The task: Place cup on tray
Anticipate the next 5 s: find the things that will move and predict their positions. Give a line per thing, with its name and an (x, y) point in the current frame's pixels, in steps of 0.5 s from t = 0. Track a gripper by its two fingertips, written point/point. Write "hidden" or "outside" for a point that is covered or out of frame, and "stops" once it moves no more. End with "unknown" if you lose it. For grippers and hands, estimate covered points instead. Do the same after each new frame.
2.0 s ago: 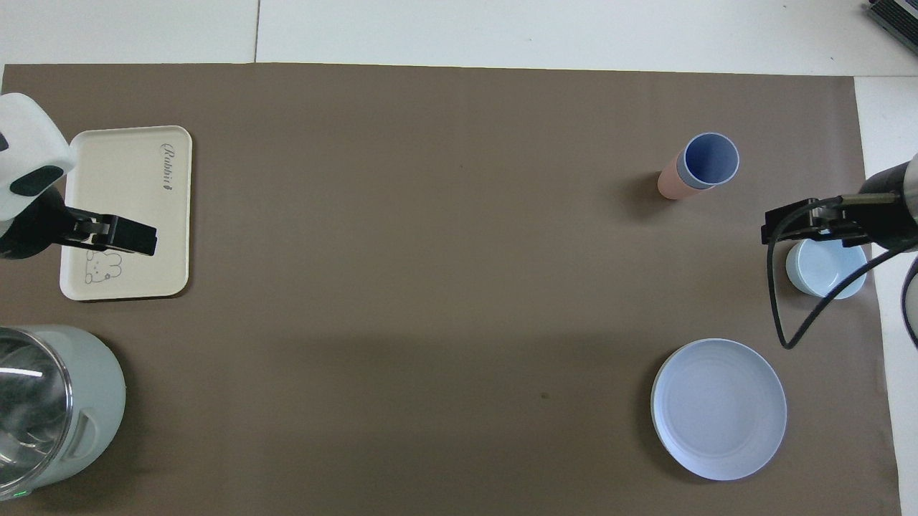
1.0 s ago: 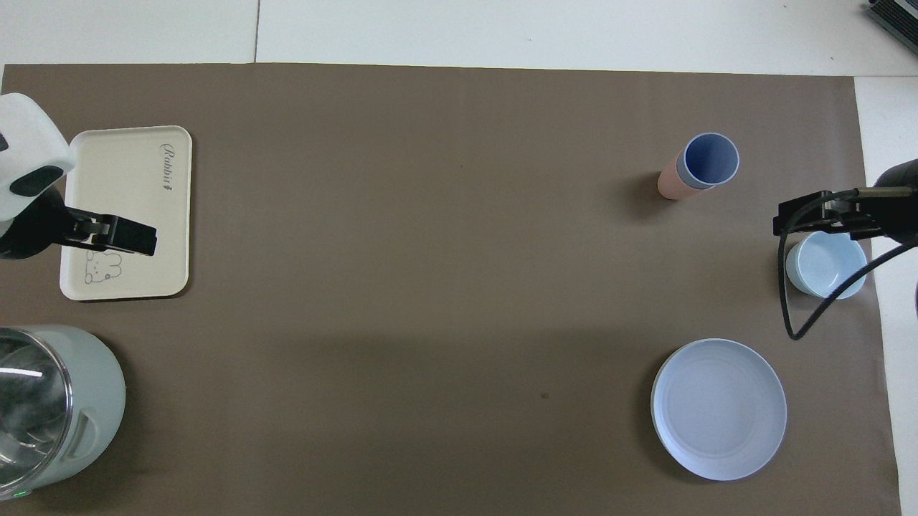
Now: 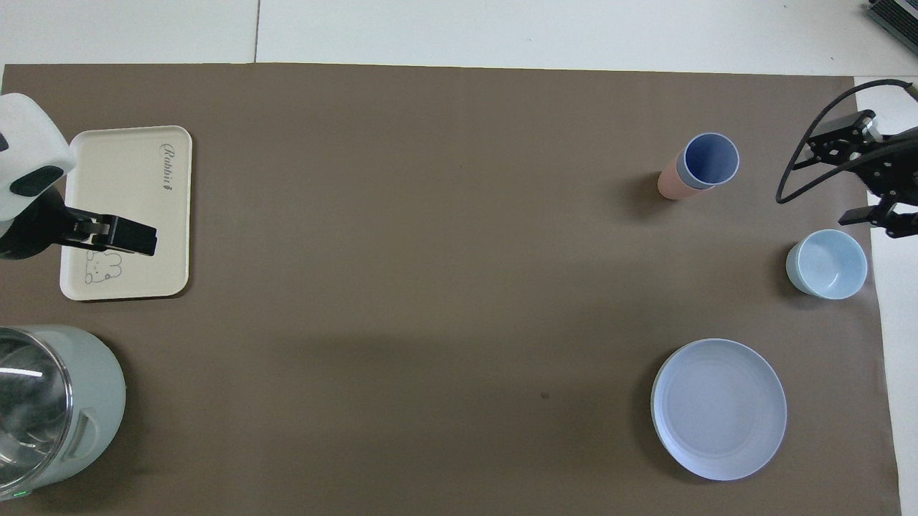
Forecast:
blue cup: (700, 166) (700, 166) (700, 166) (700, 166) (700, 166) (700, 166) (700, 166) (700, 166) (698, 165) (688, 165) (634, 170)
pink cup: (690, 172) (690, 172) (690, 172) (690, 172) (690, 172) (690, 172) (690, 172) (690, 172) (687, 172) (677, 169) (628, 174)
robot's right gripper: (842, 214)/(798, 162) (812, 193)/(784, 141) (805, 179)/(788, 127) (768, 179)/(757, 129) (739, 188)/(731, 139) (716, 199)/(710, 151) (690, 203)/(685, 156) (678, 205)/(675, 158) (676, 204)/(673, 158) (668, 194)/(664, 154) (619, 204)/(613, 161)

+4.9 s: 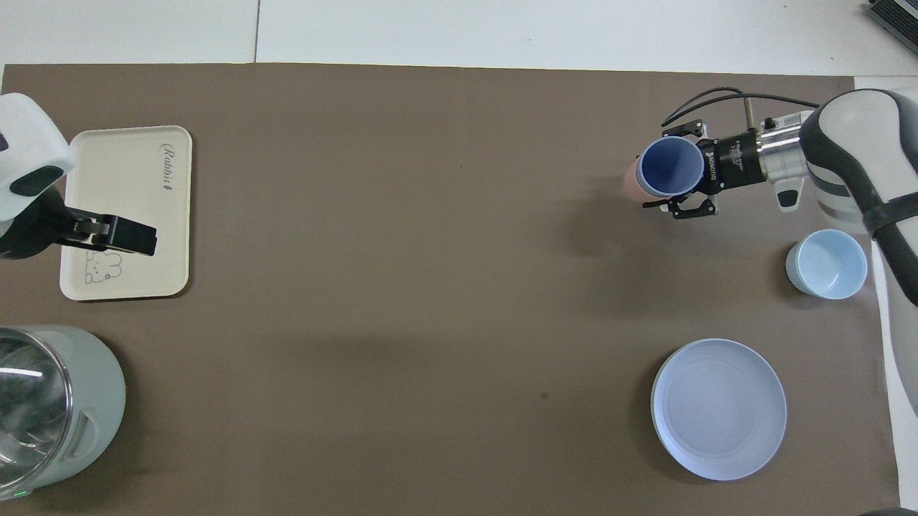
blue cup: (666, 169) (560, 172) (472, 193) (447, 202) (443, 201) (442, 199) (443, 196) (438, 196) (410, 207) (316, 207) (178, 210)
pink cup: (657, 173) (560, 176) (477, 197) (453, 206) (450, 206) (448, 204) (449, 203) (447, 204) (447, 205) (448, 203) (475, 186)
robot's left gripper: (148, 244)/(69, 235) (148, 244)/(69, 235) (202, 225)/(128, 230) (382, 235)/(313, 261) (390, 208)/(335, 239) (425, 200)/(377, 229) (431, 209)/(414, 219) (415, 209)/(411, 211) (396, 215)/(392, 217) (298, 222)/(294, 225) (106, 226)/(102, 228)
robot's right gripper: (642, 203)/(635, 161) (547, 213)/(544, 168) (474, 238)/(470, 190) (452, 248)/(448, 197) (447, 246)/(445, 195) (446, 242)/(445, 191) (447, 239)/(446, 188) (446, 240)/(446, 189) (442, 244)/(440, 193) (448, 237)/(448, 186) (459, 230)/(460, 179)

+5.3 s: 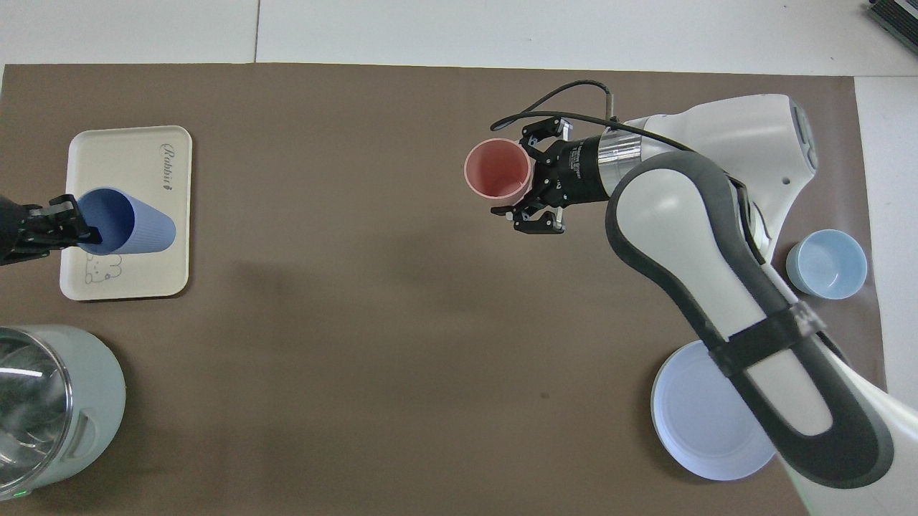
pink cup: (498, 172) (587, 155) (643, 158) (676, 165) (676, 173) (688, 177) stops
robot's left gripper: (95, 235)/(91, 237) (81, 230)/(78, 232) (84, 237)/(81, 238) (97, 230)/(93, 231) (107, 208)/(64, 222) (123, 210)/(59, 211) (186, 244)/(115, 238) (141, 253)/(59, 247) (135, 262)/(57, 256) (116, 263)/(35, 257) (125, 263)/(44, 257)
robot's right gripper: (494, 208)/(499, 159) (574, 189)/(584, 147) (629, 186)/(639, 147) (657, 193)/(664, 155) (657, 201)/(662, 163) (670, 203)/(676, 165) (691, 213)/(699, 167) (745, 228)/(742, 178) (762, 226)/(729, 180) (752, 223)/(695, 206) (804, 232)/(733, 221)

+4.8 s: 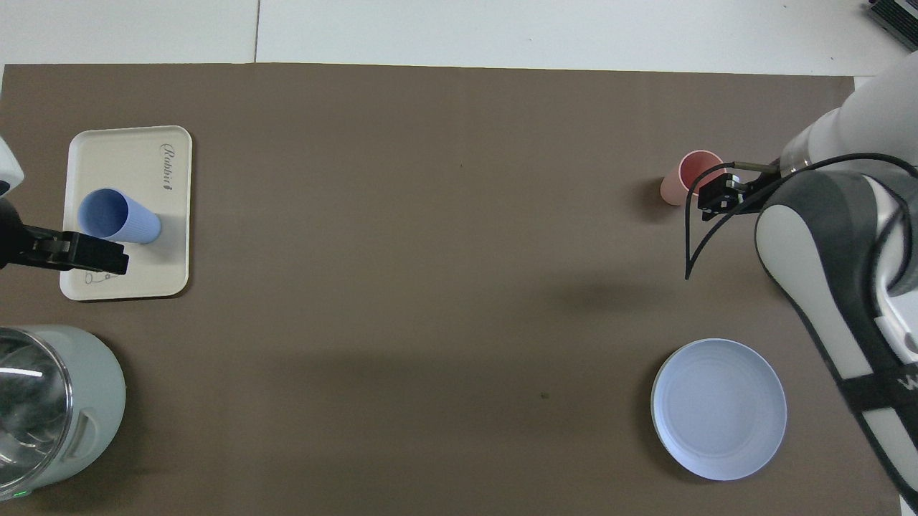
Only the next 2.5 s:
robot's right gripper: (772, 225)/(707, 213) (835, 233)/(758, 221) (848, 237)/(772, 229) (834, 236)/(758, 229) (839, 236)/(761, 228) (830, 237)/(753, 232)

